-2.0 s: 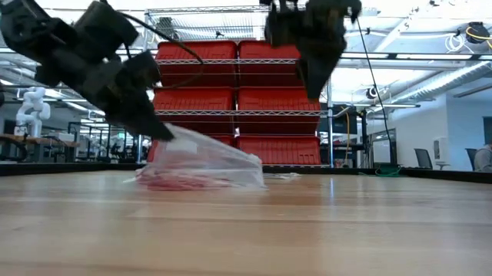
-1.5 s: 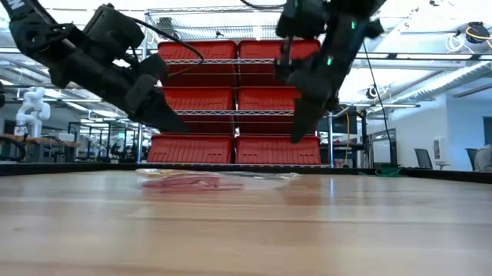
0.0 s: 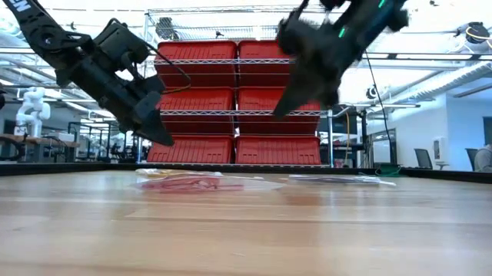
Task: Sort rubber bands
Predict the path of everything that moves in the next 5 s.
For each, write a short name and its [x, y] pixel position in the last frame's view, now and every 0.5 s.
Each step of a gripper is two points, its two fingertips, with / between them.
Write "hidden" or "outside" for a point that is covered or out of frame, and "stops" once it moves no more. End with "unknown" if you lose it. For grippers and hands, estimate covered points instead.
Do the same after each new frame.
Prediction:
clear bag of red rubber bands: [208, 183] [208, 183] [208, 183] [218, 183] [235, 182] [241, 182] stops
clear bag of yellow rubber bands: [177, 173] [177, 173] [177, 173] [177, 173] [177, 173] [177, 173] [165, 174] [151, 176] [139, 177] [125, 177] [116, 178]
clear bag of black rubber bands: [341, 180] [348, 181] [371, 183] [384, 184] stops
robot's left gripper: [170, 145]/[173, 144] [168, 136]/[170, 135] [168, 136]/[170, 135] [167, 137]/[170, 135] [165, 138]/[168, 137] [164, 134]/[167, 133] [144, 179]/[145, 179] [137, 148]/[137, 148] [132, 173]/[132, 173] [107, 156]/[107, 156] [127, 178]/[127, 178]
robot's right gripper: [276, 115]/[276, 115] [318, 178]/[318, 178] [347, 166]/[347, 166] [252, 174]/[252, 174] [280, 180]/[280, 180] [239, 127]/[239, 127] [237, 129]/[237, 129] [237, 132]/[237, 132] [241, 150]/[241, 150] [242, 151]/[242, 151] [235, 146]/[235, 146]

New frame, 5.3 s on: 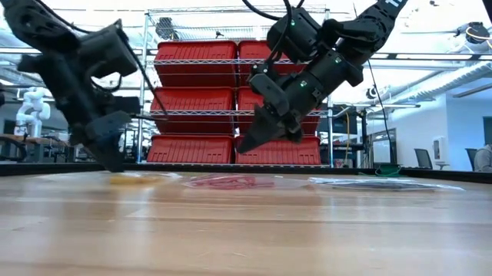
clear bag of black rubber bands: [384, 184] [384, 184] [384, 184] [384, 184] [380, 183] [375, 183] [370, 182] stops
robot's left gripper: [121, 175]/[122, 175] [126, 165]/[127, 165] [127, 163]/[127, 163] [137, 151]/[137, 151] [142, 143]/[142, 143] [142, 143]/[142, 143] [154, 128]/[155, 127] [178, 48]/[178, 47] [154, 53]/[154, 52] [146, 66]/[146, 66] [136, 75]/[136, 75]
robot's right gripper: [238, 150]/[238, 150] [245, 179]/[245, 179] [243, 175]/[243, 175] [307, 157]/[307, 157] [366, 185]/[366, 185] [354, 183]/[354, 183] [343, 142]/[343, 142] [331, 86]/[331, 86] [357, 66]/[357, 66] [371, 57]/[371, 57] [379, 64]/[379, 64]

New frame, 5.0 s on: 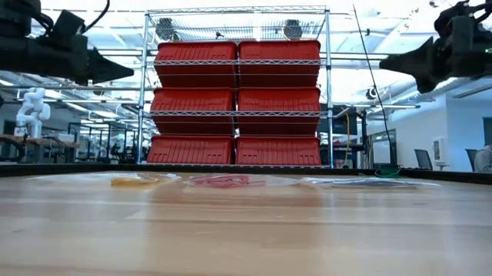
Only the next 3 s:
robot's right gripper: [379, 64]/[379, 64] [375, 82]/[375, 82] [374, 88]/[374, 88] stops

